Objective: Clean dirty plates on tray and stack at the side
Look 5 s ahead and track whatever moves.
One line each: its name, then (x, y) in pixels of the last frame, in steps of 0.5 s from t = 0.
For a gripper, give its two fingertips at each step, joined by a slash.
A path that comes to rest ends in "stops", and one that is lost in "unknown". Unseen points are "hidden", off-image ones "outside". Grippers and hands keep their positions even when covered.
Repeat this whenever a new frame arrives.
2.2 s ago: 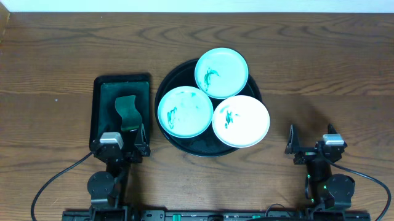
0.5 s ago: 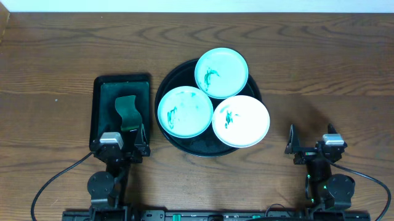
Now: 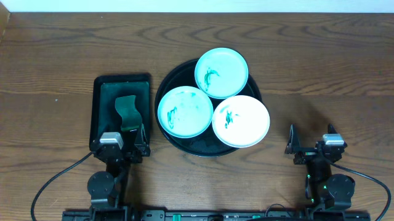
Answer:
robot's left gripper: (110, 126)/(140, 125) (110, 126)/(140, 125) (110, 126)/(140, 125) (110, 126)/(140, 125) (110, 126)/(140, 125) (110, 126)/(140, 125) (110, 126)/(140, 125) (110, 126)/(140, 125) (109, 126)/(140, 125) (113, 128)/(143, 127) (108, 110)/(139, 105)
robot's right gripper: (294, 125)/(328, 125) (294, 125)/(328, 125) (294, 125)/(328, 125) (294, 125)/(328, 125) (294, 125)/(328, 125) (294, 125)/(328, 125) (294, 125)/(328, 125) (294, 125)/(328, 125) (294, 124)/(329, 124) (284, 119)/(320, 110) (241, 84)/(263, 71)

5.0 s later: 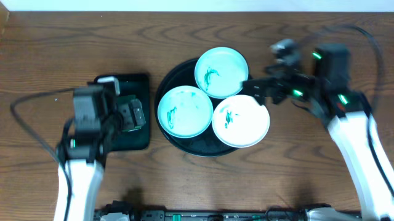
robot's left gripper: (108, 110)/(139, 105) (109, 114)/(140, 108) (113, 115)/(143, 109) (114, 115)/(143, 109) (114, 115)/(144, 110) (114, 116)/(144, 111) (118, 115)/(140, 110) (119, 117)/(134, 111) (124, 111)/(130, 108) (126, 110)/(127, 109) (105, 88)/(106, 88)
robot's right gripper: (241, 84)/(263, 71) (201, 114)/(217, 100) (203, 104)/(227, 93) (198, 106)/(217, 100) (198, 105)/(210, 102) (206, 107)/(209, 107) stops

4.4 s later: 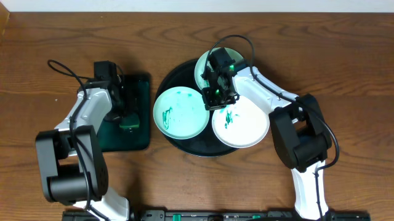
green sponge: (127, 113) hidden hidden (116, 88) (147, 96) (167, 102) (179, 108) (179, 110) (172, 109) (177, 101) (177, 97)
robot's left gripper: (127, 111)/(128, 110) (106, 91)/(107, 91) (104, 83)/(105, 82) (109, 93)/(111, 93) (147, 94)/(148, 94) (175, 99)/(176, 99) (174, 104)/(175, 104) (192, 110)/(194, 110) (166, 108)/(167, 108) (183, 95)/(184, 95) (170, 93)/(171, 93)

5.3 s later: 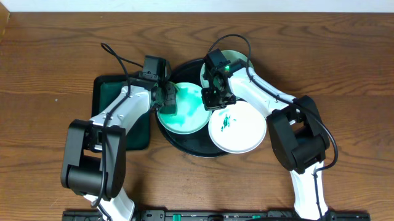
mint green plate: (184, 108) (188, 117) stops
mint green plate: (227, 76) (219, 73) stops
white plate: (238, 127) (244, 121) stops
green sponge: (168, 99) (174, 112) (187, 114) (185, 106) (186, 110) (187, 112) (187, 108) (171, 107) (132, 115) (122, 120) (125, 121)
robot's left gripper: (164, 99)/(165, 99) (177, 114)/(178, 113) (192, 113)/(193, 113) (181, 105)/(182, 104) (173, 112)/(174, 112) (195, 112)/(196, 111) (187, 107)/(188, 106) (171, 104)/(173, 104) (115, 109)/(116, 108) (115, 120)/(130, 113) (112, 115)/(134, 104)

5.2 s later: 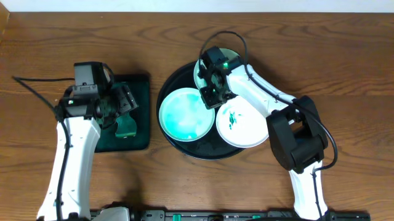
mint green plate: (187, 114) (185, 111) hidden hidden hidden (200, 77) (201, 80) (229, 73) (291, 52) (316, 52) (316, 67)
robot's right gripper: (210, 104)/(210, 104) (207, 94)/(207, 94) (215, 70)/(215, 70) (214, 64)/(214, 64) (213, 60)/(213, 60) (205, 62)/(205, 62) (213, 68)/(213, 68) (246, 57)/(246, 57) (326, 47)/(326, 47) (354, 68)/(354, 68) (338, 86)/(345, 90)

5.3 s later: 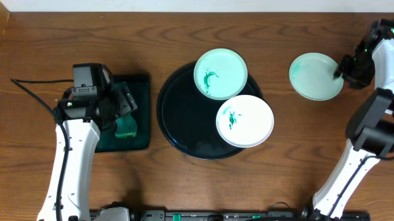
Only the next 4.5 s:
white plate: (244, 121) (244, 121) (244, 121) (244, 121) (246, 121) (238, 121) (224, 125) stops
robot's right gripper: (335, 78)/(349, 85) (290, 67)/(314, 72) (254, 110)/(285, 112) (264, 110)/(281, 113) (266, 123)/(279, 125) (256, 115)/(266, 116) (252, 117)/(252, 117) (244, 118)/(250, 118) (247, 116)/(247, 116) (246, 116)/(247, 116)

